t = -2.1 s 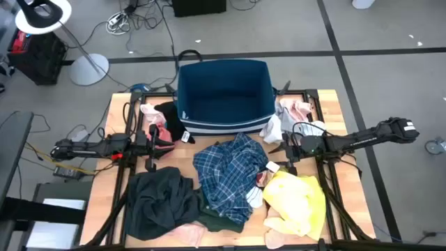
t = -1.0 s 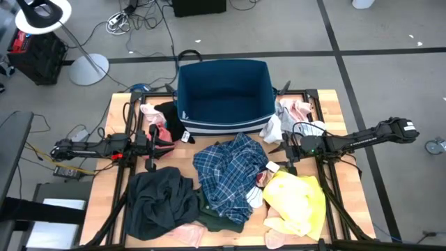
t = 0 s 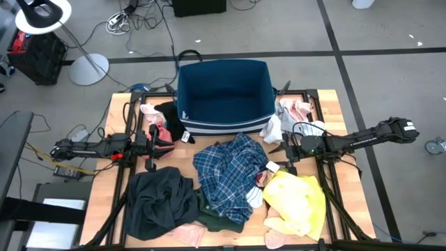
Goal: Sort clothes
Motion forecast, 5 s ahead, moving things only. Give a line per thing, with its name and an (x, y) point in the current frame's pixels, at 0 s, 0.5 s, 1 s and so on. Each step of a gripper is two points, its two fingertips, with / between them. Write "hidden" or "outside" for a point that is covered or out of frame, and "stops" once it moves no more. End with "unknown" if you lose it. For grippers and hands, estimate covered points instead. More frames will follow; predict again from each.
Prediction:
robot's right gripper: (270, 163)/(268, 154) (270, 163)/(268, 154) (270, 163)/(268, 154) (270, 163)/(268, 154) (270, 163)/(268, 154) (269, 163)/(268, 155) (269, 145)/(271, 137) (287, 149)/(289, 143) (292, 163)/(294, 157) (293, 173)/(294, 167) (291, 181)/(292, 175)

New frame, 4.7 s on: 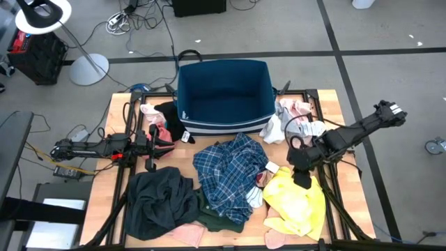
yellow shirt: (296, 203) (296, 203) (290, 187) (282, 167) (264, 119) (251, 78) (250, 83) (243, 110) (253, 118) stops
robot's right gripper: (292, 178)/(293, 172) (290, 181)/(291, 179) (293, 164)/(293, 164) (281, 124)/(281, 124) (265, 44)/(265, 44) outside (219, 2)/(219, 1) (234, 77)/(234, 77) (235, 101)/(239, 96) (246, 87)/(252, 78) (278, 110)/(285, 101)

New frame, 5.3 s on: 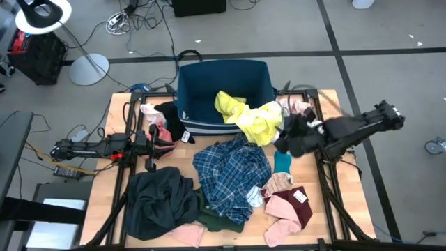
yellow shirt: (251, 118) (251, 118) (251, 118) (244, 109) (239, 109) (234, 109) (229, 109) stops
robot's left gripper: (174, 145)/(174, 149) (174, 145)/(174, 149) (174, 145)/(174, 149) (174, 145)/(174, 149) (174, 145)/(174, 149) (174, 145)/(174, 149) (174, 145)/(174, 149) (173, 141)/(173, 144) (177, 152)/(178, 155) (172, 162)/(173, 165) (170, 163)/(173, 167)
robot's right gripper: (275, 127)/(283, 119) (264, 133)/(271, 126) (262, 129)/(262, 129) (256, 96)/(256, 96) (232, 85)/(233, 84) (227, 98)/(231, 91) (253, 102)/(259, 93) (278, 124)/(284, 117) (278, 137)/(284, 130) stops

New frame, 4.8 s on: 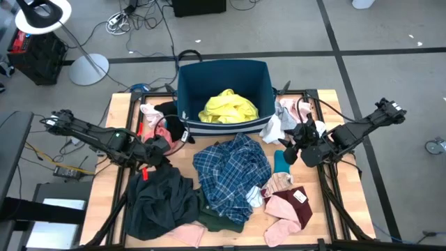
dark grey garment: (160, 203) (160, 203) (160, 203) (161, 201) (166, 187) (188, 137) (200, 100) (209, 103) (213, 120) (213, 125) (212, 125)
light pink sock: (181, 231) (181, 231) (181, 231) (181, 231) (182, 229) (178, 192) (178, 189) stops
robot's left gripper: (170, 162)/(173, 166) (171, 168)/(173, 172) (172, 176)/(172, 178) (174, 173)/(174, 173) (181, 149)/(181, 149) (195, 94)/(195, 94) (203, 8)/(203, 8) (213, 39)/(213, 39) (214, 88)/(215, 89) (210, 104)/(214, 110) (205, 113)/(210, 117)
robot's right gripper: (279, 139)/(284, 132) (278, 141)/(283, 133) (280, 151)/(285, 144) stops

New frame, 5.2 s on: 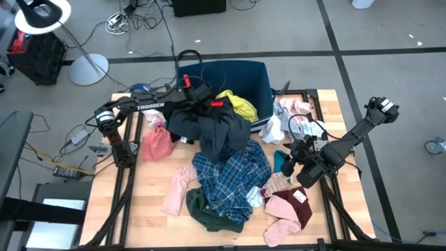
dark grey garment: (212, 125) (213, 125) (213, 125) (213, 125) (213, 125) (213, 120) (210, 109) (210, 106) (211, 108) stops
robot's left gripper: (207, 110)/(211, 115) (208, 94)/(212, 100) (192, 105)/(197, 112) (202, 138)/(204, 147) (216, 144)/(219, 152) (226, 116)/(231, 123) (210, 75)/(217, 80) (216, 83)/(220, 89) (200, 92)/(204, 98) (179, 106)/(184, 113) (176, 109)/(181, 116)

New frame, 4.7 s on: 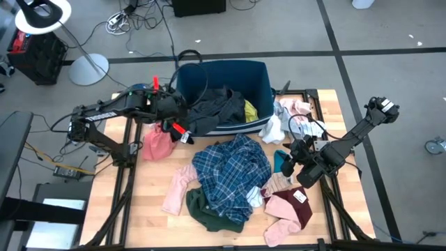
dark grey garment: (213, 112) (215, 109) (217, 106) stops
robot's left gripper: (176, 105)/(181, 112) (176, 112)/(180, 118) (188, 107)/(188, 107) (210, 84)/(211, 84) (207, 81)/(212, 87) (206, 104)/(210, 112) (195, 134)/(198, 143) (187, 152)/(189, 160) (182, 151)/(184, 158) (182, 146)/(184, 153) (184, 143)/(187, 150)
robot's right gripper: (277, 152)/(283, 145) (277, 152)/(283, 145) (277, 152)/(283, 145) (277, 152)/(283, 145) (277, 152)/(283, 145) (277, 153)/(283, 146) (270, 159)/(274, 150) (248, 167)/(249, 157) (231, 176)/(230, 165) (233, 175)/(232, 173) (225, 152)/(225, 152)

